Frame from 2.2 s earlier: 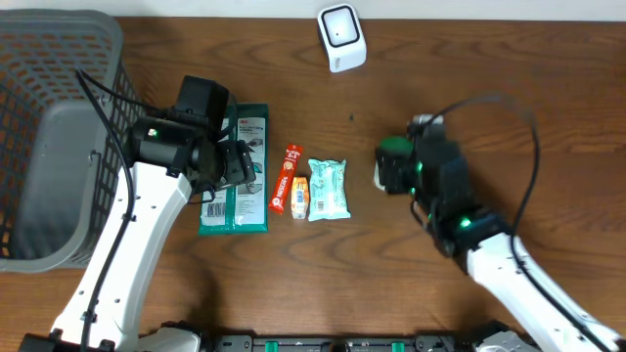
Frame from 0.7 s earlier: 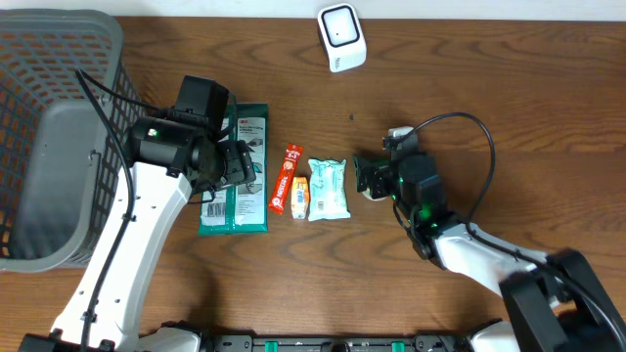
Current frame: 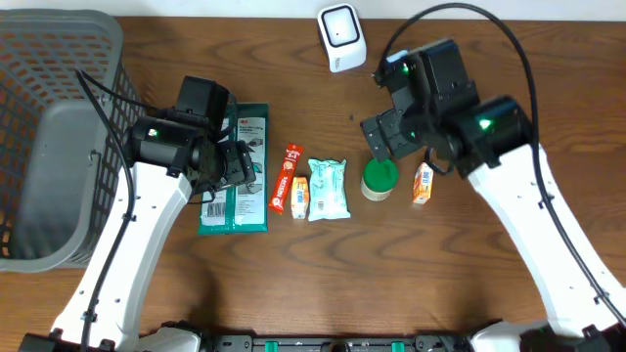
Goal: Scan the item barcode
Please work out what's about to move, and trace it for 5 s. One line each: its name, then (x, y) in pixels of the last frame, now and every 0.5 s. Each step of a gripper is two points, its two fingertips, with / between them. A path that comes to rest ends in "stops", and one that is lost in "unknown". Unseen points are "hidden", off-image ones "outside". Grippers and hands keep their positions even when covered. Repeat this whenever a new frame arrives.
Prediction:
robot's right gripper: (368, 134)/(417, 109) (355, 170)/(389, 147) (361, 189)/(388, 164) (366, 183)/(387, 169) (347, 172)/(379, 173) (349, 170)/(382, 170) (361, 165)/(404, 164) (360, 121)/(399, 117) (368, 152)/(401, 146) (365, 174)/(396, 164) (364, 178)/(392, 169)

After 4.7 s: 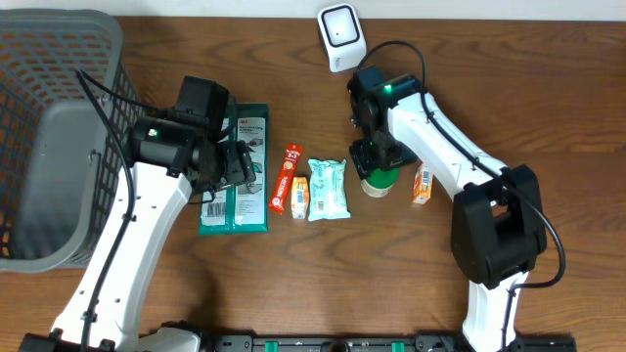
white jar with green lid: (379, 176) (379, 176) (379, 176) (379, 176) (379, 176) (379, 176) (384, 181) (406, 101) hidden hidden hidden
robot's right gripper: (364, 175)/(394, 166) (364, 178)/(392, 169) (363, 178)/(391, 170) (363, 179)/(390, 171) (363, 179)/(390, 171) (363, 179)/(389, 171) (368, 186)/(395, 178) (387, 107)/(425, 100) (383, 27)/(424, 20) outside outside

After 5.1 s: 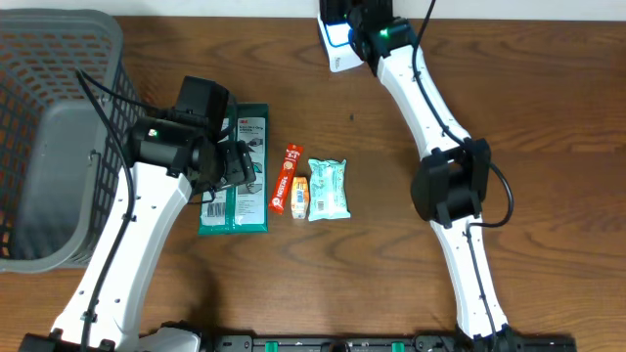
white jar with green lid: hidden hidden hidden hidden (521, 141) (522, 167) (523, 181) (523, 181) (523, 181) hidden (523, 181)
small orange tissue pack: hidden (423, 183) (423, 183) (423, 183) (423, 183) (423, 183) (423, 183) (423, 183) (423, 183) (423, 183) (408, 179)
robot's right gripper: outside outside (348, 4)/(375, 2) (464, 53)/(500, 54) (506, 142)/(535, 150) (499, 156)/(542, 170) (499, 157)/(545, 172) (503, 126)/(505, 127) (440, 167)/(440, 167) (449, 177)/(449, 177) (413, 180)/(413, 181)

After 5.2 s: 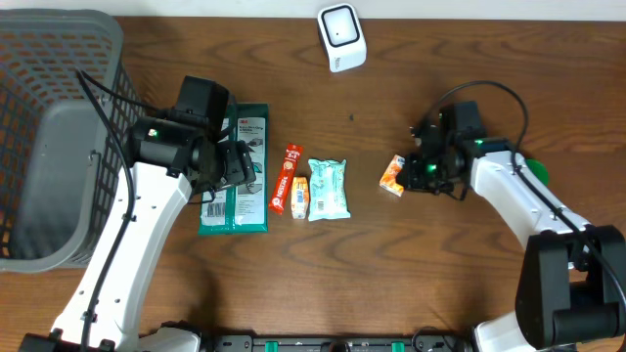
small orange tissue pack: (396, 175) (396, 175) (396, 174) (392, 174) (387, 175) (384, 171) (396, 144) (407, 117) (418, 93) hidden hidden
robot's right gripper: (397, 179)/(400, 180) (402, 170)/(418, 176) (404, 177)/(411, 182) (403, 177)/(409, 181) (402, 176)/(407, 179) (388, 177)/(396, 180) (393, 184)/(393, 184) (415, 154)/(415, 154) (441, 72)/(441, 72) (391, 24)/(391, 24) (371, 17)/(371, 17)

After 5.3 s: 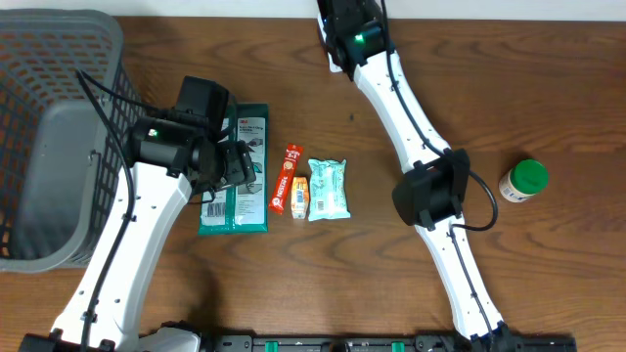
small orange tissue pack: hidden hidden hidden (440, 105) (469, 180) (476, 177) (476, 177) hidden hidden hidden (476, 177)
mint green wipes packet: (328, 190) (328, 190) (328, 190) (328, 190) (328, 190) (328, 190) (328, 190) (341, 189) (354, 189) (365, 188) (376, 187)
robot's left gripper: (199, 184)/(243, 171) (199, 184)/(243, 171) (199, 184)/(243, 171) (199, 184)/(243, 171) (199, 184)/(243, 171) (199, 184)/(243, 171) (199, 184)/(243, 171) (200, 181)/(244, 168) (224, 167)/(266, 154) (316, 178)/(325, 178) (349, 196)/(352, 196)
robot's right gripper: (362, 13)/(362, 13) (357, 32)/(357, 32) (404, 65)/(404, 65) (449, 104)/(449, 104) (477, 173)/(477, 173) (451, 165)/(498, 163) (385, 156)/(416, 161) (326, 188)/(345, 186) (355, 188)/(355, 188) (383, 184)/(402, 188) (383, 179)/(399, 182)

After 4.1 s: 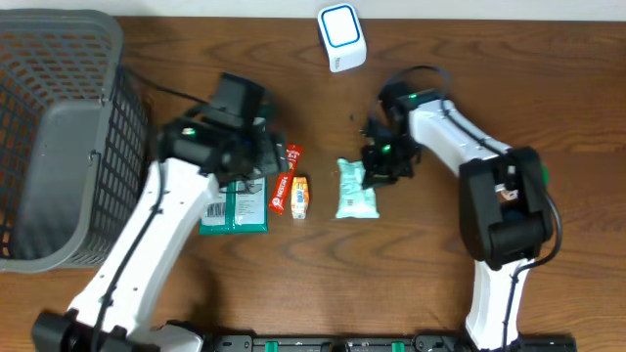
mint green wipes packet: (357, 189) (367, 188) (375, 187) (374, 189) stops
robot's left gripper: (239, 168)/(281, 158) (329, 182)/(334, 182) (356, 197)/(358, 197) (364, 200)/(366, 200) (362, 203)/(365, 204) (359, 200)/(362, 200) (330, 185)/(331, 186) (345, 180)/(346, 180) (361, 179)/(362, 179) (351, 177)/(353, 177) (348, 193)/(350, 193)
robot's right gripper: (366, 186)/(366, 186) (384, 183)/(401, 186) (383, 179)/(397, 182) (378, 173)/(389, 176) (382, 157)/(382, 157) (379, 171)/(379, 171) (377, 172)/(381, 173) (384, 173)/(384, 173) (369, 201)/(369, 201) (364, 202)/(370, 203) (382, 174)/(405, 177)

